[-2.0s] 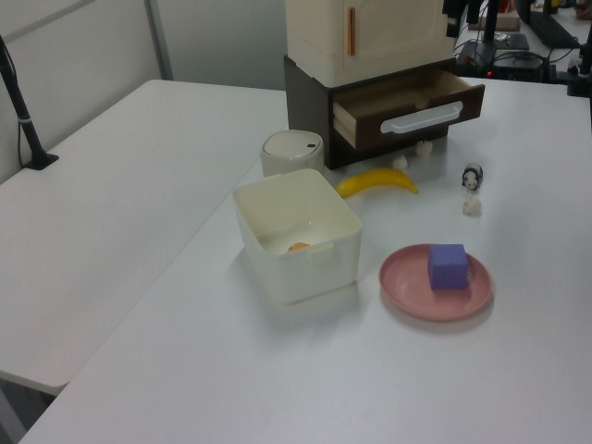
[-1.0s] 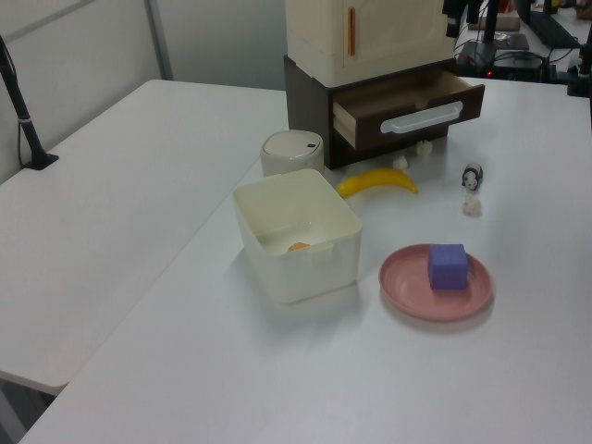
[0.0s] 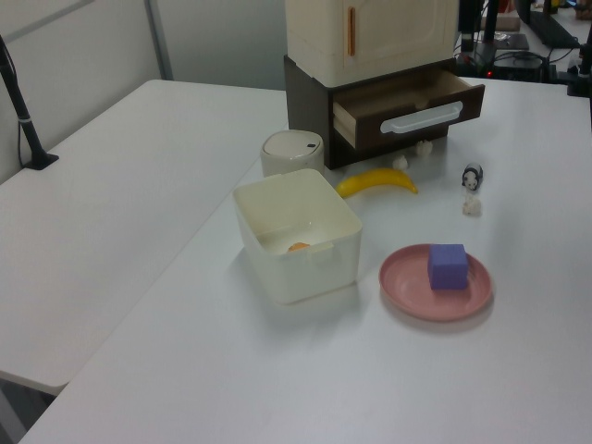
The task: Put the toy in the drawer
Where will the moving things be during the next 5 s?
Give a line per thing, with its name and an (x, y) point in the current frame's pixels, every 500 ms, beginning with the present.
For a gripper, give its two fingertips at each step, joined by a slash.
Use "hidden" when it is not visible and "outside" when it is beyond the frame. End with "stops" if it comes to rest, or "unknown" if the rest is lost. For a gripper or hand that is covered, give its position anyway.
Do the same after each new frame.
black and white panda toy: (473, 177) (473, 177) (473, 177) (473, 177) (473, 177) (473, 177) (473, 177) (472, 175) (471, 170) (471, 168) (467, 162)
gripper: (475, 33)/(467, 51) (492, 65)/(489, 86) (491, 99)/(491, 123) (480, 125)/(483, 152) (479, 144)/(482, 173) (477, 158)/(477, 188) (472, 158)/(472, 188) (472, 163)/(471, 189) (467, 160)/(465, 181) (465, 160)/(463, 177) (463, 155)/(460, 172)

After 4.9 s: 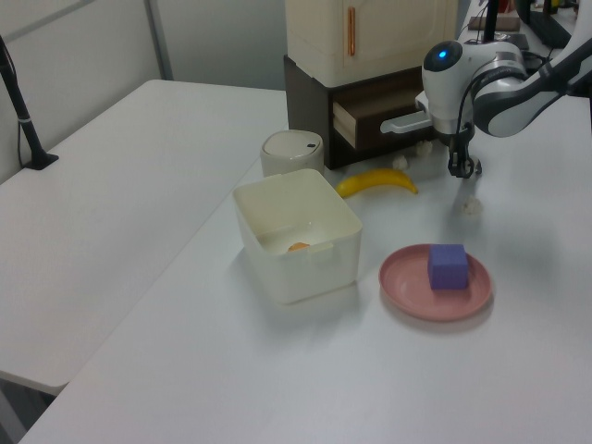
black and white panda toy: (470, 166) (458, 151) (456, 142) (445, 101) (438, 61) (424, 64) (396, 87) (382, 98) stops
gripper: (465, 158)/(462, 176) (455, 142)/(450, 159) (453, 136)/(448, 153) (440, 87)/(430, 99) (444, 48)/(429, 55) (426, 50)/(411, 55) (432, 46)/(407, 53) (440, 42)/(412, 51) (469, 32)/(444, 43) (472, 29)/(451, 41) (468, 28)/(452, 42)

